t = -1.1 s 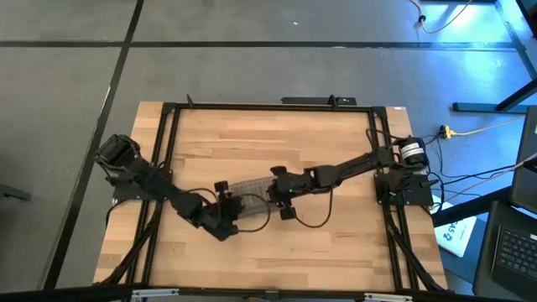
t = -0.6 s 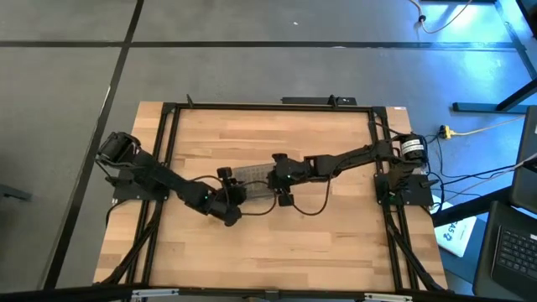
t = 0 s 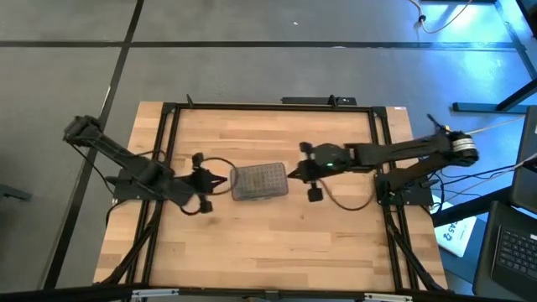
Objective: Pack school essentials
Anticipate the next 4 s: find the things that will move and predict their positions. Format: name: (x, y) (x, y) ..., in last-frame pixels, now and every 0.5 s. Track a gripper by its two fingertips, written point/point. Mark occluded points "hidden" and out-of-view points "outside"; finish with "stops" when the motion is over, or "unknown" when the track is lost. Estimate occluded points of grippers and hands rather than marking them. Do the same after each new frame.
robot's left gripper: (228, 179)/(228, 179) (216, 178)/(216, 178) (206, 171)/(206, 171) stops
robot's right gripper: (287, 177)/(287, 177) (312, 172)/(312, 172) (329, 168)/(329, 168) (336, 170)/(336, 170) (334, 176)/(334, 176) stops

